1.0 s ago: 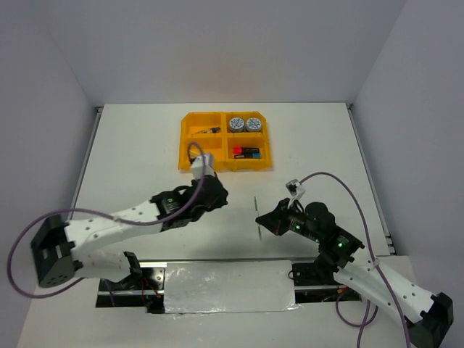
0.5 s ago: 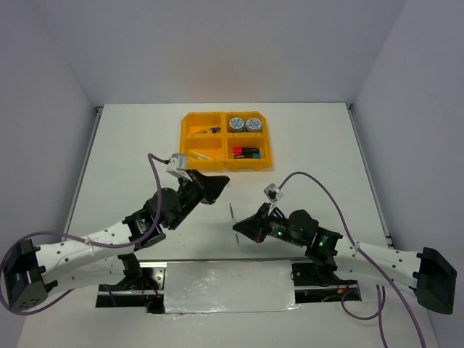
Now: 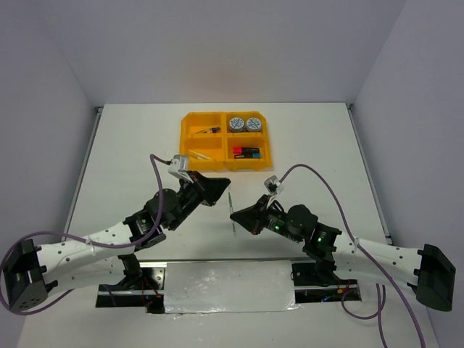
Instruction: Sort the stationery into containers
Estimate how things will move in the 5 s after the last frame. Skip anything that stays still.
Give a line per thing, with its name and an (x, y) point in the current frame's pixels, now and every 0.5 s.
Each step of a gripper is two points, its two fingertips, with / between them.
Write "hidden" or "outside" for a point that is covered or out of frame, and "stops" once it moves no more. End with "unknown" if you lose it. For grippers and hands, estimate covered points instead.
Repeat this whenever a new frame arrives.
green pen: (232, 213) (232, 212) (232, 208) (230, 198) (227, 198) (226, 201) (224, 202) (223, 204) (223, 202) (225, 197) (222, 187)
robot's left gripper: (227, 179)/(228, 179) (227, 183)/(228, 183) (229, 183)/(229, 183) (228, 186)/(234, 189) (227, 189)/(229, 191) (228, 193)/(229, 196) (222, 179)/(235, 201) (217, 167)/(226, 176) (223, 175)/(226, 177) (226, 172)/(227, 173) (227, 171)/(228, 172)
robot's right gripper: (231, 215)/(231, 215) (231, 213)/(231, 213) (231, 208)/(231, 208) (229, 199)/(229, 199) (225, 201)/(225, 201) (217, 211)/(217, 210) (217, 212)/(218, 211) (216, 214)/(217, 213) (216, 213)/(216, 211) (218, 206)/(219, 204) (224, 201)/(225, 200)

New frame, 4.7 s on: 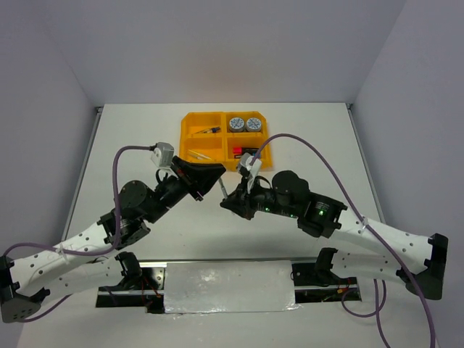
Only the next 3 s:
green pen: (225, 194) (220, 182) (214, 172) (206, 164) (199, 156) stops
robot's left gripper: (225, 170)/(227, 171) (224, 170)/(226, 171) (147, 159)/(174, 152) (142, 193)/(171, 197) (148, 194)/(176, 200) (145, 193)/(173, 198) (105, 187)/(133, 176)
robot's right gripper: (220, 201)/(221, 200) (225, 202)/(225, 200) (209, 179)/(210, 178) (200, 148)/(201, 147) (209, 152)/(209, 150) (209, 157)/(221, 138) (273, 142)/(302, 135)

